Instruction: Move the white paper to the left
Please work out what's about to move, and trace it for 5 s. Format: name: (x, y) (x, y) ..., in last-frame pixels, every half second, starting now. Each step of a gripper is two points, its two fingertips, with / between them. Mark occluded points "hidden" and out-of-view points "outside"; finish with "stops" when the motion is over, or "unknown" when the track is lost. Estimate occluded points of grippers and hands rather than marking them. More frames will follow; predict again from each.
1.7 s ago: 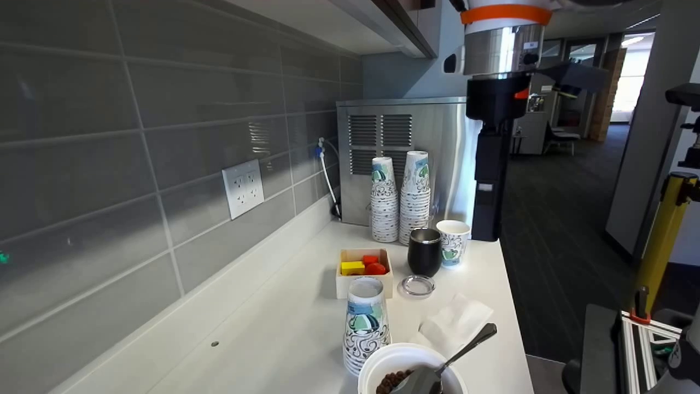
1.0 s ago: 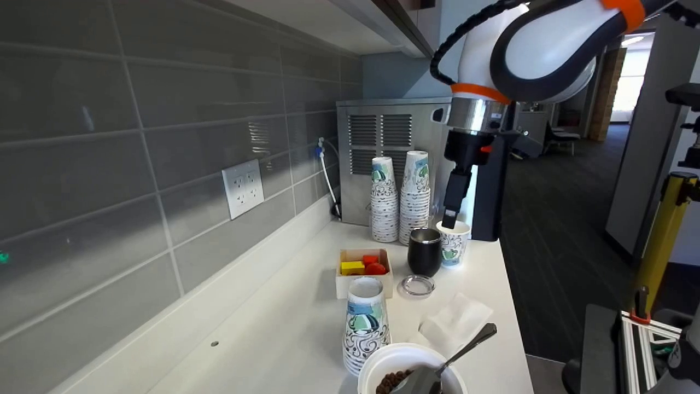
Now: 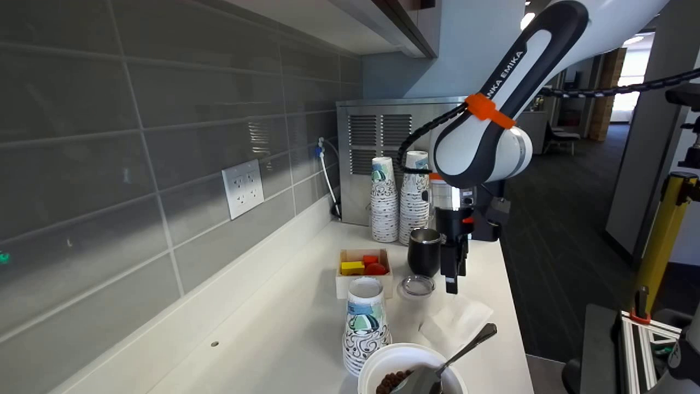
white paper napkin: (455, 327) (455, 327) (455, 327) (454, 328) (445, 323) (456, 317) (478, 313) (485, 316) (481, 325) (483, 326) (488, 314)
gripper: (460, 276)/(453, 292) (464, 288)/(449, 304) (470, 292)/(450, 308) (468, 299)/(455, 308) (465, 300)/(464, 300) (482, 288)/(482, 288) (503, 269)/(502, 270) (505, 267)/(504, 267) (496, 279)/(495, 280) (494, 282)/(494, 283) (511, 273)/(511, 273)

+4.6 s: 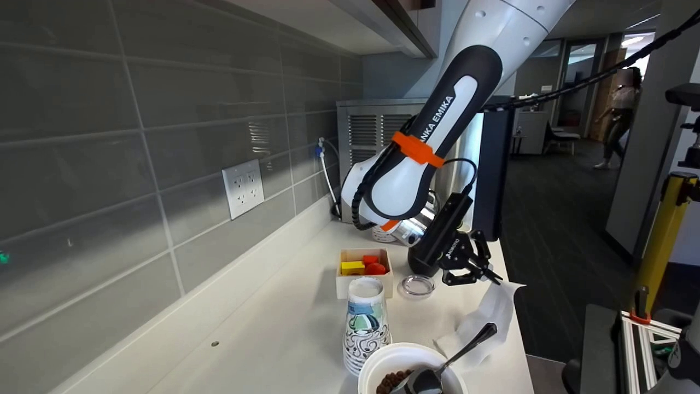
white paper napkin: (483, 325) (489, 312) (490, 304) (492, 297) (488, 297) (481, 296) (474, 299) (465, 309) (473, 306) (484, 300) (501, 291)
gripper: (498, 279)/(498, 280) (511, 272)/(511, 273) (507, 269)/(507, 270) (517, 258)/(517, 258) (509, 250)/(509, 251) (494, 246)/(494, 246) (484, 244)/(484, 244) (476, 256)/(475, 257) (469, 260)/(469, 261) (485, 250)/(485, 251) (513, 240)/(512, 241)

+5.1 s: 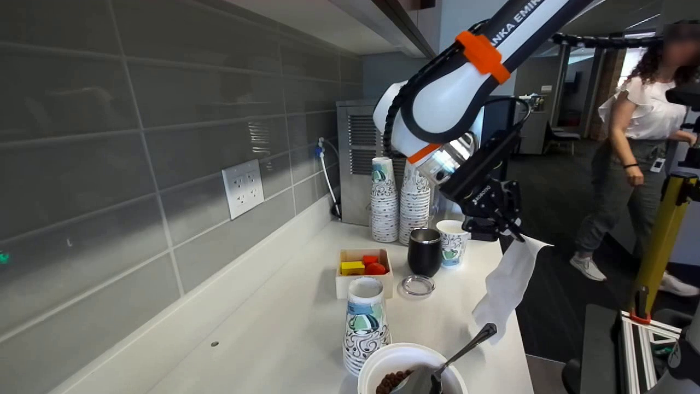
white paper napkin: (506, 288) (511, 272) (495, 276) (462, 280) (429, 285) (416, 295) (416, 308) (417, 321) (419, 332) (423, 337) (425, 339)
gripper: (522, 237)/(522, 238) (527, 222)/(527, 222) (509, 226)/(508, 227) (473, 232)/(472, 232) (431, 249)/(430, 249) (443, 276)/(443, 276) (440, 288)/(439, 289) (426, 296)/(425, 296) (427, 315)/(426, 315) (435, 329)/(435, 329) (441, 329)/(433, 334)

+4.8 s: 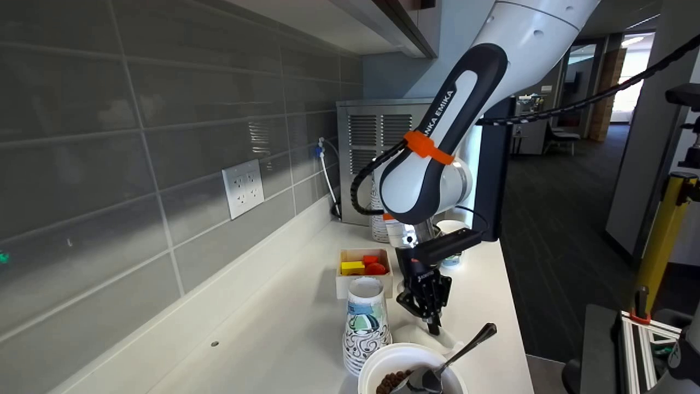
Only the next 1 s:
gripper: (438, 331)/(436, 332) (446, 319)/(426, 330) (456, 296)/(424, 312)

